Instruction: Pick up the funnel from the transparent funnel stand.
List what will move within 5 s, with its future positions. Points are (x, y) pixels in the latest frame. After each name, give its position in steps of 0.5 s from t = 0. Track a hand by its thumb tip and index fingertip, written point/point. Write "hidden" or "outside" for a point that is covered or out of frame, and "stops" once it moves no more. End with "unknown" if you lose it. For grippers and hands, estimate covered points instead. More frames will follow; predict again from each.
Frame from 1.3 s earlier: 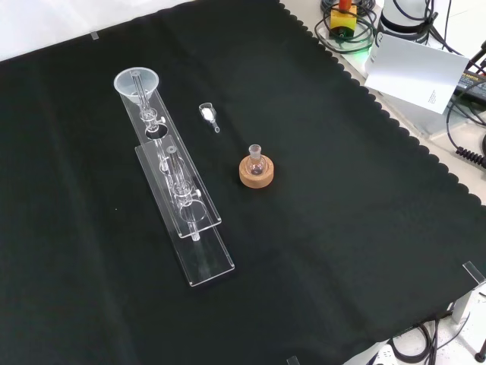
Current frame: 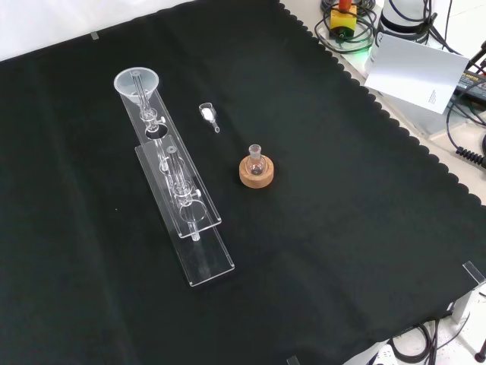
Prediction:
white five-fingered robot hand: outside outside outside (177, 22)/(112, 1) (177, 42)/(110, 26) (176, 70)/(105, 62) (174, 78)/(102, 74) (173, 84)/(100, 82) (170, 88)/(97, 86) (168, 90)/(97, 91) (167, 92)/(98, 94)

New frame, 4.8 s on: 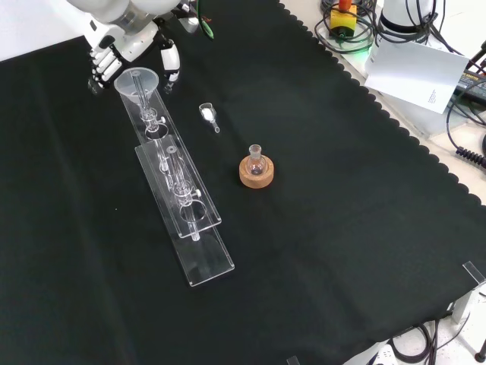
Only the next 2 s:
translucent plastic funnel: (137, 87) (137, 87) (142, 81) (141, 66) (142, 51)
white five-fingered robot hand: (167, 92)/(96, 94) (166, 91)/(99, 94) (170, 84)/(112, 90) (168, 73)/(110, 74) (169, 59)/(110, 57)

